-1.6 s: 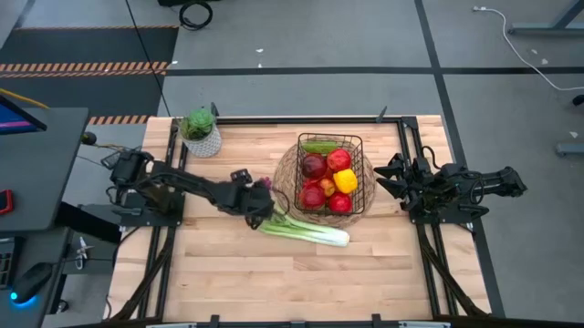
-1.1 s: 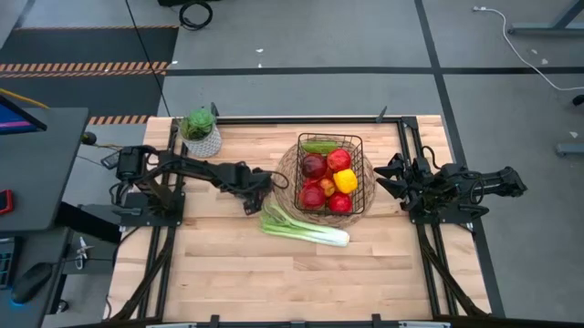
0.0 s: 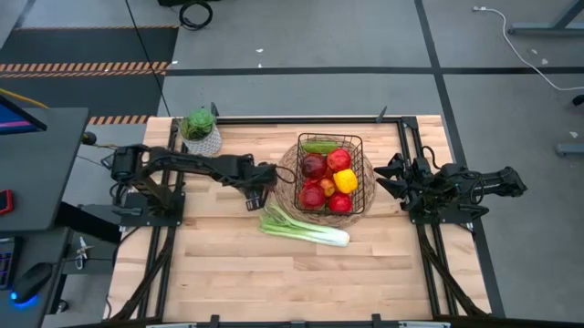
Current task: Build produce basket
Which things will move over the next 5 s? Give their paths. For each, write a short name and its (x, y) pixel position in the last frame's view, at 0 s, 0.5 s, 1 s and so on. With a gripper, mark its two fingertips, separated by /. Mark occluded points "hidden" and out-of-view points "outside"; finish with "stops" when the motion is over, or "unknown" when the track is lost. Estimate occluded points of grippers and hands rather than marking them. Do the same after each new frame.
purple grape bunch: (265, 187) (278, 183) (292, 179) (306, 175) (312, 181) (321, 180) (334, 170) (332, 179) (329, 182) stops
robot's left gripper: (257, 181)/(259, 189) (277, 167)/(278, 176) (293, 171)/(291, 180) (303, 176)/(298, 177) (313, 181)/(309, 178) (322, 176)/(319, 179) (334, 158)/(335, 167) (331, 172)/(329, 181) (333, 177)/(330, 186) (335, 177)/(330, 189) (329, 196)/(318, 214)

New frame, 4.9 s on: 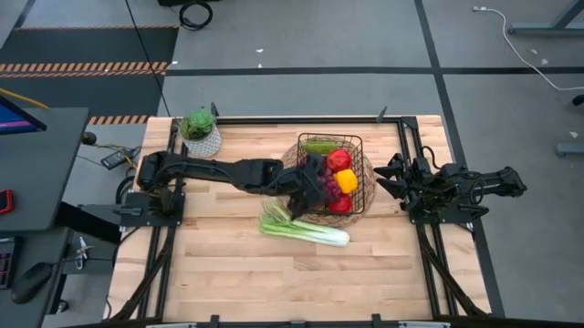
green and white celery: (302, 229) (302, 229) (302, 229) (302, 229) (302, 229) (302, 229) (308, 215) (313, 196) (318, 175) (323, 150) (326, 135)
robot's left gripper: (331, 175)/(323, 193) (313, 231)/(302, 249) (304, 242)/(297, 261) (303, 238)/(299, 255) (301, 222)/(299, 237) (298, 230)/(298, 234) (305, 228)/(305, 232) (306, 190)/(305, 194) (314, 188)/(312, 190) (316, 173)/(315, 176) (318, 131)/(319, 135)

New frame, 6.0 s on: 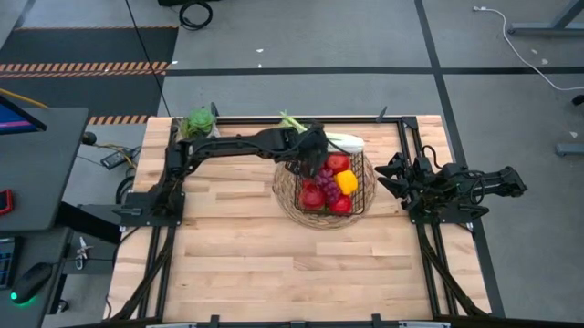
robot's left gripper: (315, 145)/(313, 148) (319, 144)/(316, 148) (321, 143)/(314, 153) (311, 136)/(307, 153) (277, 154)/(278, 166) (261, 171)/(263, 181) (253, 190)/(252, 201) (230, 192)/(229, 203) (223, 202)/(219, 212) (223, 202)/(219, 211) (214, 211)/(207, 221)
robot's right gripper: (377, 177)/(375, 168) (377, 177)/(375, 168) (377, 177)/(375, 168) (377, 177)/(375, 168) (377, 177)/(375, 168) (378, 176)/(375, 167) (368, 185)/(367, 175) stops

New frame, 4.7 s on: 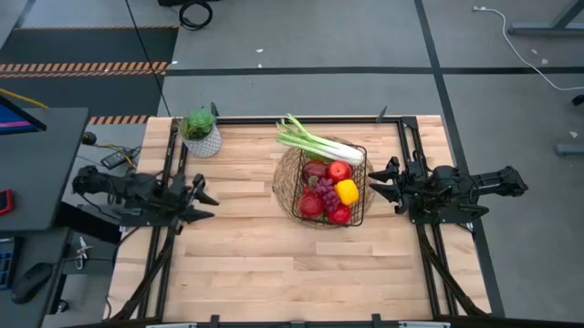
robot's left gripper: (220, 205)/(215, 215) (202, 221)/(193, 232) (207, 216)/(200, 227) (219, 220)/(212, 230) stops

